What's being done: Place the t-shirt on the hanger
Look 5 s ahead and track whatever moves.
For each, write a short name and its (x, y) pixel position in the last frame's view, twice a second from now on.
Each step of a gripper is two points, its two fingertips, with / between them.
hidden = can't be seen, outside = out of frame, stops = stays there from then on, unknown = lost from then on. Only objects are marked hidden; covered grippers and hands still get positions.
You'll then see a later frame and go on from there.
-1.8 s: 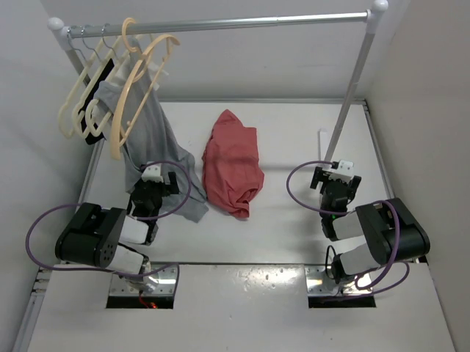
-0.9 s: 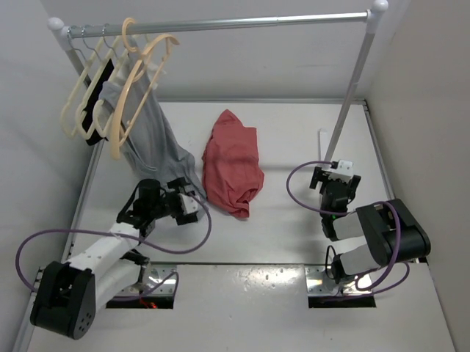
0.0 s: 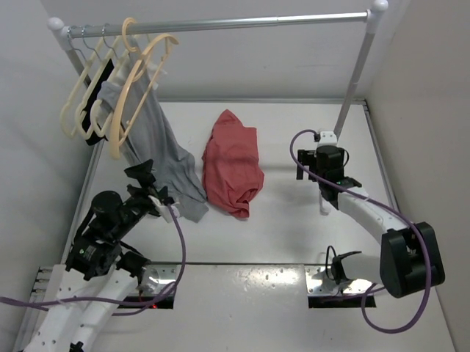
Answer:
peach plastic hanger: (139, 88) (139, 88) (139, 88) (139, 88) (139, 88) (139, 88) (138, 88) (140, 88) (142, 80) (149, 74) (158, 92)
robot's left gripper: (155, 161)/(168, 186) (141, 169)/(155, 190) (145, 158)/(159, 174) (123, 60)/(144, 69) (125, 62)/(146, 68) (122, 79)/(147, 86) (127, 86)/(136, 88) (130, 88)/(136, 90) (134, 77)/(139, 79) (141, 74)/(147, 76) (142, 82)/(147, 84)
robot's right gripper: (301, 167)/(328, 167) (282, 175)/(306, 173) (270, 184)/(293, 181) (266, 187)/(288, 184) (265, 188)/(287, 185) (265, 188)/(287, 185) (265, 188)/(287, 184) (265, 189)/(287, 185) (266, 190)/(288, 186) (264, 185)/(286, 181) (263, 183)/(285, 179)

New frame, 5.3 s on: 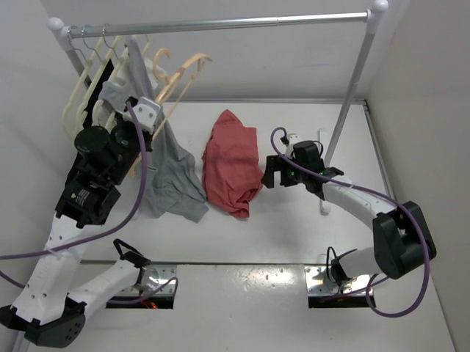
peach plastic hanger: (164, 105) (176, 137) (211, 154) (221, 158) (227, 161) (230, 166) (233, 170) (243, 173) (254, 181) (257, 182) (259, 183)
robot's left gripper: (152, 109)/(157, 112) (173, 136)/(177, 139) (214, 148)/(216, 151) (224, 150)/(226, 153) (225, 155)/(227, 157) (229, 161)/(234, 171) (241, 154)/(254, 180) (216, 136)/(229, 148) (229, 135)/(235, 161) (243, 150)/(237, 170) (240, 167)/(240, 170)
robot's right gripper: (262, 180)/(284, 176) (253, 160)/(274, 164) (235, 132)/(252, 144) (228, 136)/(243, 150) (223, 144)/(235, 157) (228, 157)/(229, 159) (232, 164)/(234, 166) (241, 164)/(243, 164) (253, 184)/(255, 183) (258, 185)/(260, 184) (259, 185)/(266, 181)

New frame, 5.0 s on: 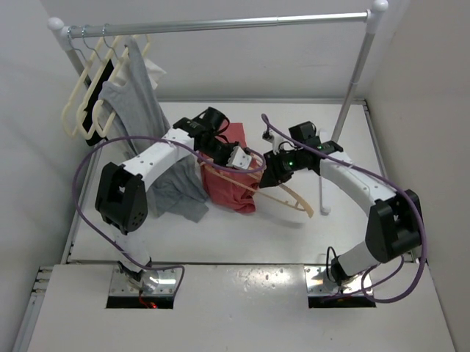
peach plastic hanger: (259, 183) (260, 184) (262, 183) (273, 180) (299, 175) (307, 182) (310, 188) (309, 190) (307, 192) (300, 198) (295, 202)
robot's left gripper: (241, 167)/(240, 170) (238, 171)/(237, 173) (238, 168)/(238, 170) (241, 142)/(243, 163) (247, 146)/(250, 162) (250, 179)/(251, 189) (247, 175)/(250, 188) (242, 171)/(246, 187) (242, 181)/(244, 189) (245, 172)/(245, 172) (242, 167)/(242, 167)
robot's right gripper: (260, 185)/(264, 182) (259, 184)/(272, 173) (257, 180)/(258, 179) (266, 173)/(268, 173) (298, 163)/(301, 164) (305, 175)/(308, 176) (306, 178)/(309, 178) (305, 179)/(307, 179) (303, 180)/(306, 180) (291, 195)/(293, 194) (289, 199)/(292, 198)

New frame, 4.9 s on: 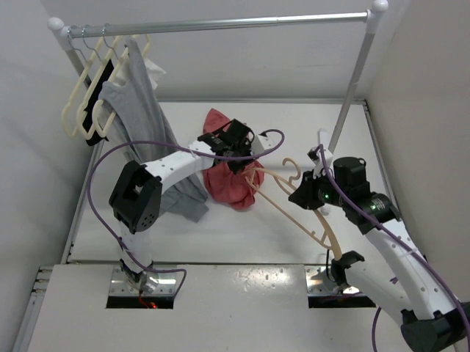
peach plastic hanger: (296, 202) (294, 204) (296, 206) (298, 207) (295, 205) (294, 205) (282, 187) (264, 165) (255, 153) (249, 150) (246, 155)
robot's left gripper: (243, 167)/(243, 167) (239, 165)/(239, 165) (236, 164)/(236, 164) (232, 167)/(232, 167) (231, 170)/(231, 170) (235, 167)/(235, 167) (246, 162)/(246, 162) (248, 161)/(248, 161) (246, 167)/(246, 167) (236, 180)/(236, 180) (226, 138)/(230, 155)
robot's right gripper: (289, 197)/(292, 196) (287, 200)/(289, 199) (290, 203)/(292, 202) (293, 203)/(296, 202) (293, 202)/(296, 201) (288, 201)/(290, 200) (276, 183)/(279, 183) (264, 160)/(266, 161) (254, 139)/(256, 140) (247, 142)/(249, 143) (240, 155)/(242, 155)

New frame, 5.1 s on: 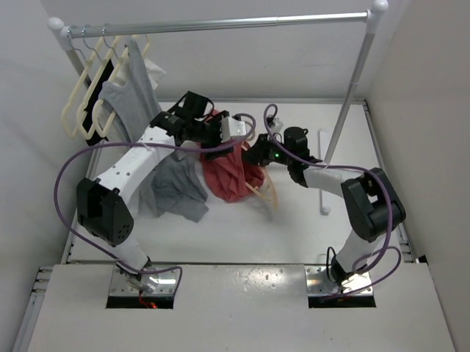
peach plastic hanger: (245, 156) (246, 164) (246, 171) (246, 172) (245, 173) (247, 174) stops
robot's left gripper: (225, 135)/(227, 155) (222, 137)/(222, 144) (222, 134)/(220, 154) (231, 156)/(224, 176) (230, 160)/(224, 175) (223, 159)/(222, 162) (225, 154)/(223, 164) (226, 159)/(226, 159) (225, 141)/(225, 141) (227, 129)/(230, 141) (223, 118)/(225, 140)
robot's right gripper: (240, 156)/(241, 156) (244, 163)/(245, 162) (247, 169)/(248, 168) (249, 172)/(250, 170) (249, 172)/(250, 170) (251, 174)/(252, 172) (252, 175)/(253, 174) (252, 176)/(254, 175) (256, 180)/(257, 178) (252, 178)/(253, 176) (251, 176)/(253, 174)

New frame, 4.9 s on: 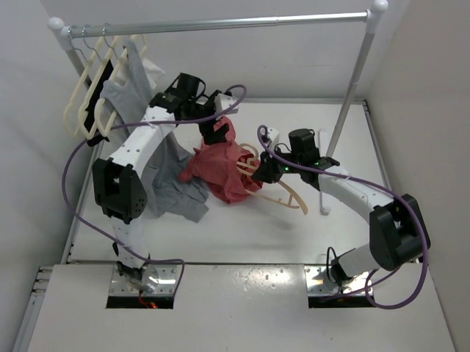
peach plastic hanger: (248, 176) (248, 176) (248, 176) (246, 173) (240, 181) (238, 183) (239, 179) (231, 156) stops
robot's left gripper: (223, 119)/(227, 141) (224, 147)/(218, 168) (235, 163)/(229, 181) (234, 167)/(232, 170) (226, 173)/(224, 177) (225, 175)/(223, 178) (225, 172)/(224, 176) (214, 149)/(213, 153) (214, 147)/(214, 151) (212, 146)/(212, 150) (208, 152)/(209, 156)
robot's right gripper: (251, 176)/(253, 175) (251, 175)/(253, 174) (251, 175)/(253, 173) (249, 174)/(251, 172) (247, 164)/(259, 152) (252, 177)/(262, 176) (250, 184)/(255, 184) (272, 183)/(273, 183) (289, 181)/(290, 181) (287, 180)/(288, 180) (300, 175)/(300, 176)

